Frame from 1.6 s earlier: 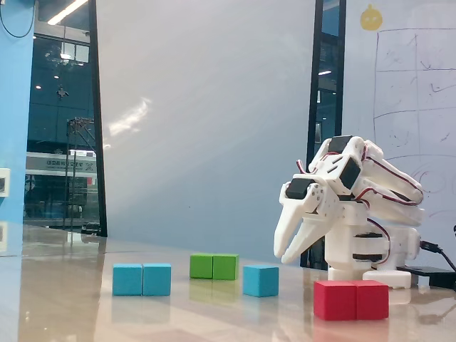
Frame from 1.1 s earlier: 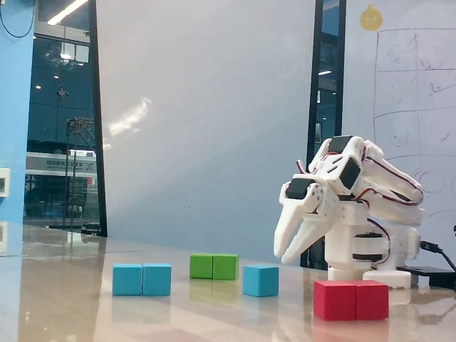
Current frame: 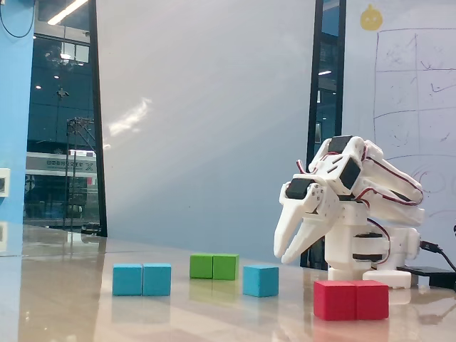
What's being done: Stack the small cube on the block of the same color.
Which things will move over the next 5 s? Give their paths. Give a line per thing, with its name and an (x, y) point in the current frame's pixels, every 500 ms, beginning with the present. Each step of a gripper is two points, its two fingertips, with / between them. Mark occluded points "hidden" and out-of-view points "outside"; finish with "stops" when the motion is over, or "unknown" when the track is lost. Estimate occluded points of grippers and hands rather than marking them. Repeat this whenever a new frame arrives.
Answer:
small blue cube: (261, 281) (261, 281) (261, 281) (261, 281) (261, 281) (261, 281) (261, 281) (261, 281) (263, 281) (263, 281) (235, 226)
gripper: (283, 262)/(280, 259) (283, 262)/(280, 259) (283, 244)/(280, 241) (261, 203)/(258, 201) (278, 241)/(275, 240) (278, 250)/(244, 240) (282, 275)/(244, 276) (277, 284)/(238, 285) (272, 286)/(253, 286) (272, 286)/(253, 286) (250, 228)/(230, 224)

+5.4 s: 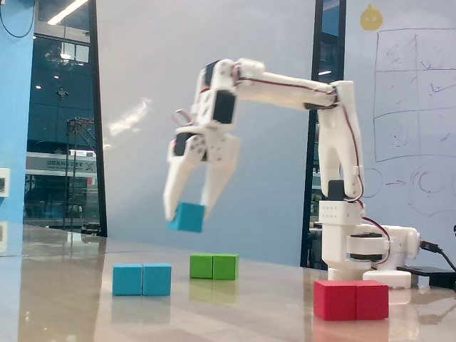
small blue cube: (186, 217) (162, 239) (161, 250) (156, 251) stops
gripper: (197, 224)/(175, 220) (171, 245)/(149, 242) (173, 256)/(151, 255) (165, 257)/(143, 255) (164, 257)/(137, 254) (163, 252)/(105, 246) (157, 246)/(102, 239) (192, 211)/(161, 201) (268, 199)/(267, 198) (284, 249)/(283, 247) (287, 260)/(286, 258)

